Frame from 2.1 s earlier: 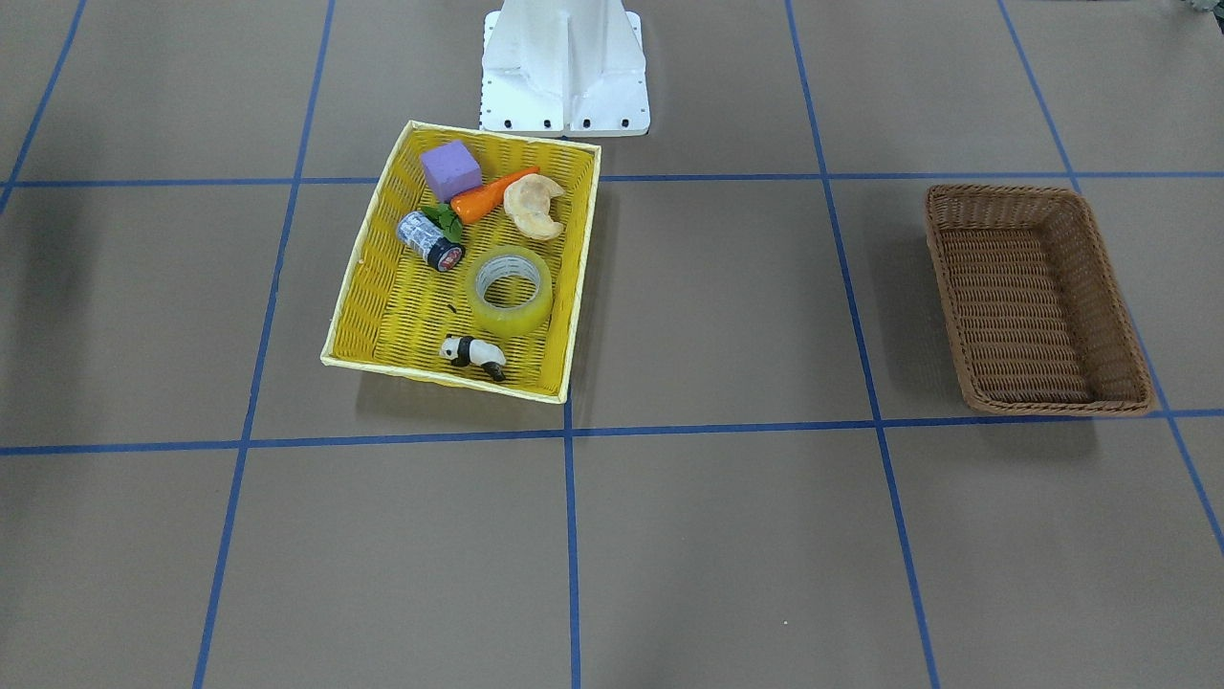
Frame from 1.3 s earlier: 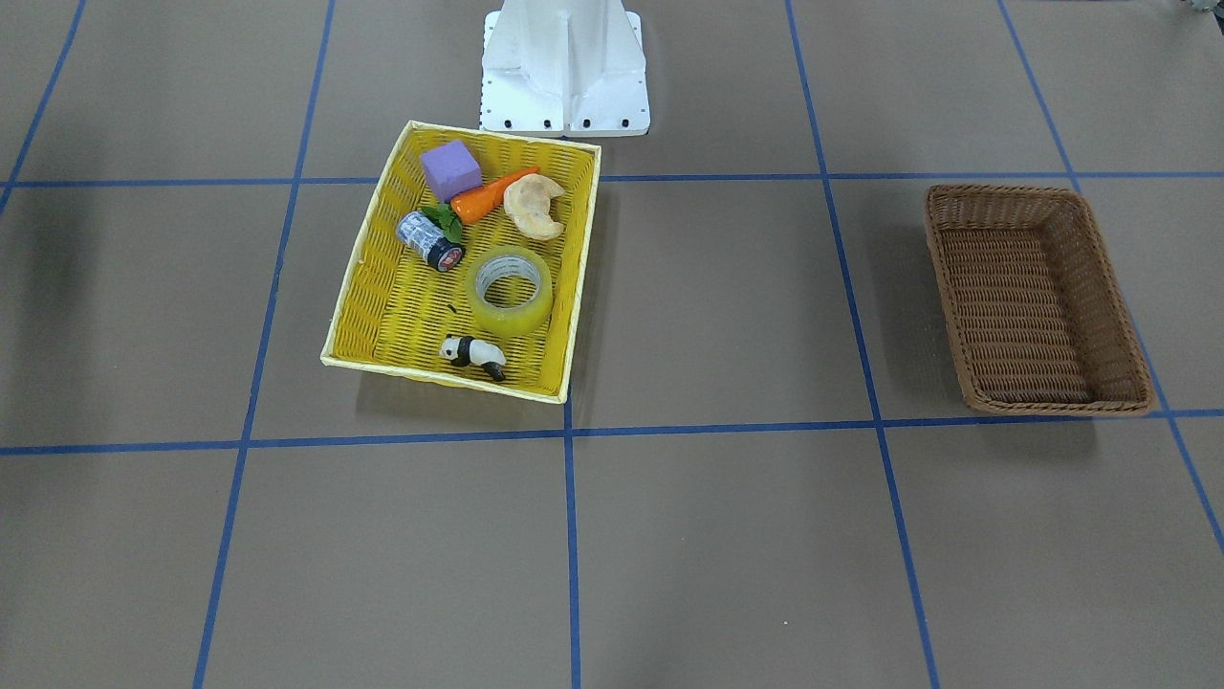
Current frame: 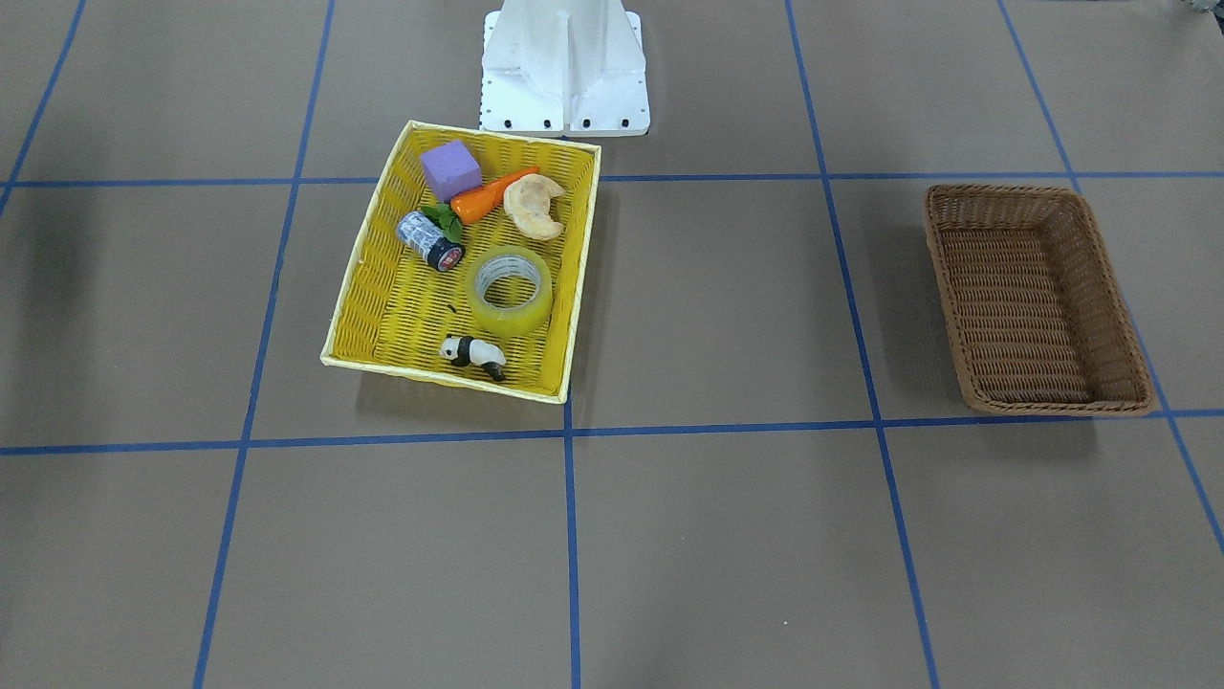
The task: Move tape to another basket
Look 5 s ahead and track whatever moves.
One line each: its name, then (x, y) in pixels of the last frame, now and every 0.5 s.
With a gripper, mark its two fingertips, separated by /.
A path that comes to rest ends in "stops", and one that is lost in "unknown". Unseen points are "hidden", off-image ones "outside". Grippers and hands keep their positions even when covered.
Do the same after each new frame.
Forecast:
robot's left gripper: outside outside outside outside outside/(1220, 291) outside/(1213, 292) stops
robot's right gripper: outside outside outside (151, 302)/(71, 334) (345, 289)/(270, 315) (455, 278)/(385, 302) (472, 279)/(408, 301) (487, 282)/(426, 303) (504, 295)/(446, 314) (493, 304)/(461, 314) (486, 289)/(471, 293)

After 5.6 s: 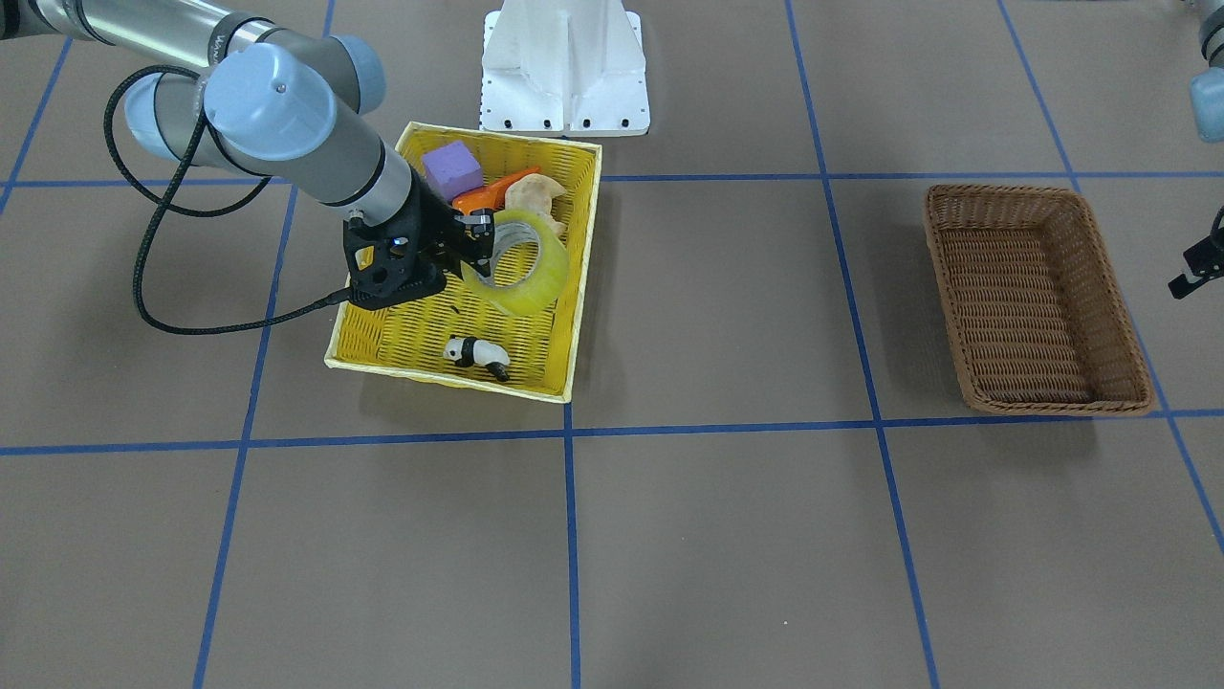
yellow tape roll: (518, 262) (574, 206) (606, 165) (622, 133) (638, 102) (642, 81) (644, 63) (646, 45) (651, 41) (659, 43) (668, 45)
robot's left gripper: outside/(1164, 292) (1137, 303)/(1088, 289) (1063, 296)/(1021, 271) (975, 276)/(940, 237) (844, 209)/(832, 167) (759, 130)/(773, 89) (724, 71)/(746, 29) (707, 56)/(728, 15) (699, 42)/outside (689, 30)/outside (683, 30)/outside
robot's right gripper: (495, 272)/(479, 277) (550, 224)/(536, 231) (590, 177)/(580, 186) (599, 164)/(589, 173) (616, 128)/(608, 139) (626, 95)/(620, 107) (623, 68)/(619, 81) (632, 54)/(628, 66) (639, 49)/(635, 60) (652, 56)/(648, 66) (669, 58)/(664, 69)

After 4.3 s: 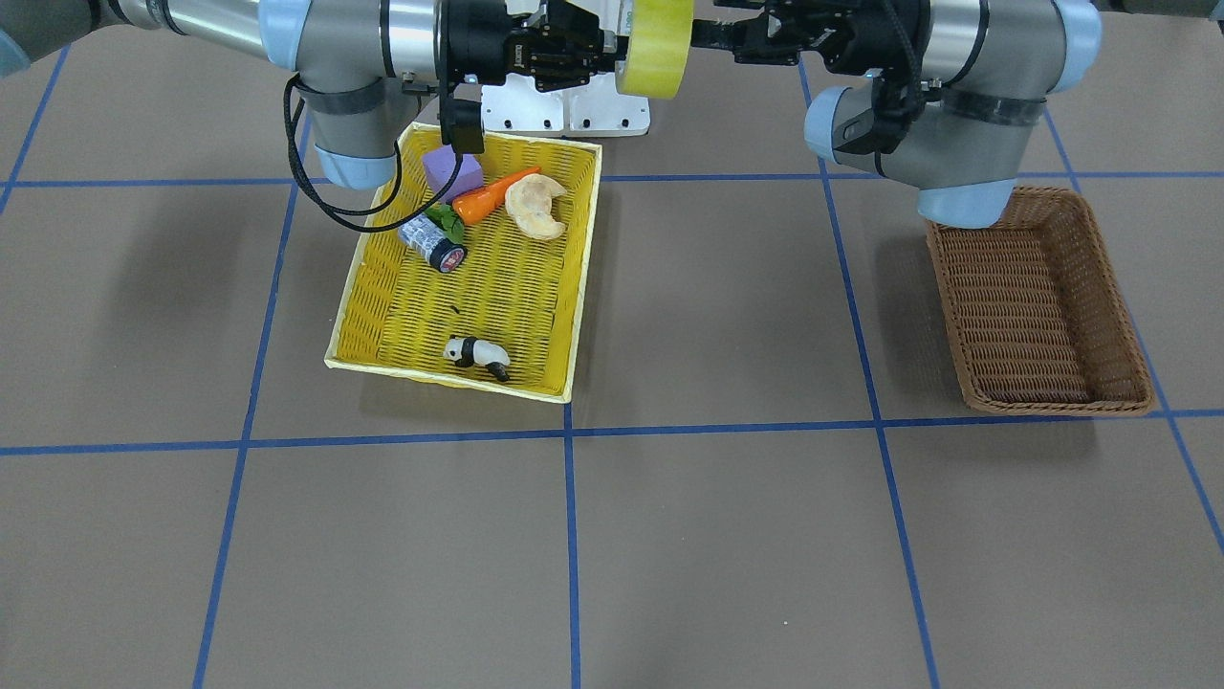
yellow tape roll: (656, 42) (665, 44) (674, 46) (687, 50) (714, 60) (770, 101) (908, 224) (1034, 284) (1159, 343) (1177, 350) (1129, 326)
robot's left gripper: (692, 31)/outside (685, 31)/outside (677, 18)/(684, 2) (679, 17)/(685, 5) (688, 19)/(693, 9) (769, 79)/(775, 68) (907, 220)/(910, 211) (1053, 335)/(1051, 331) (1198, 378)/(1186, 377) (1194, 342)/(1179, 344) (1091, 291)/(1075, 295)
robot's right gripper: (644, 53)/(640, 64) (666, 57)/(662, 68) (670, 58)/(665, 69) (667, 56)/(656, 80) (629, 57)/(615, 101) (510, 124)/(502, 169) (334, 253)/(307, 301) (132, 358)/(73, 395) outside outside outside

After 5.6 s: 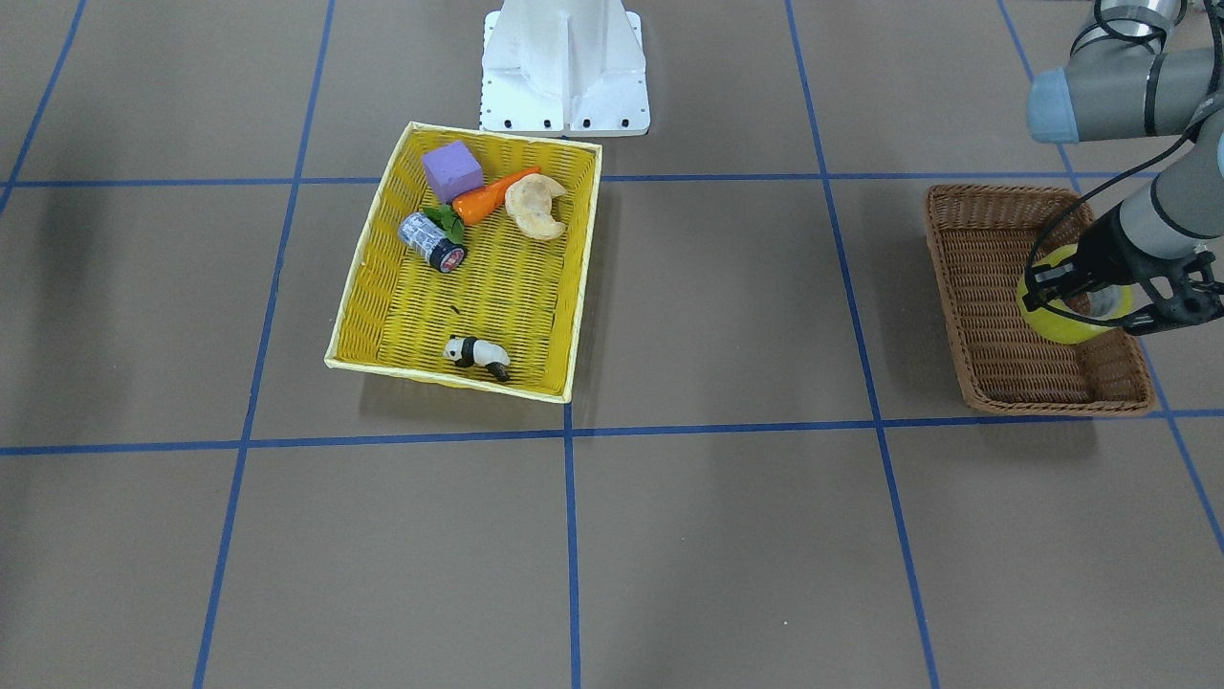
yellow tape roll: (1073, 297) (1057, 301) (1040, 306) (1027, 310) stops
robot's left gripper: (1046, 302)/(1030, 305) (1021, 309)/(1007, 311) (1012, 315)/(997, 317) (1037, 300)/(978, 306) (1078, 278)/(1012, 276) outside/(1154, 270) outside/(1222, 269) outside outside outside outside

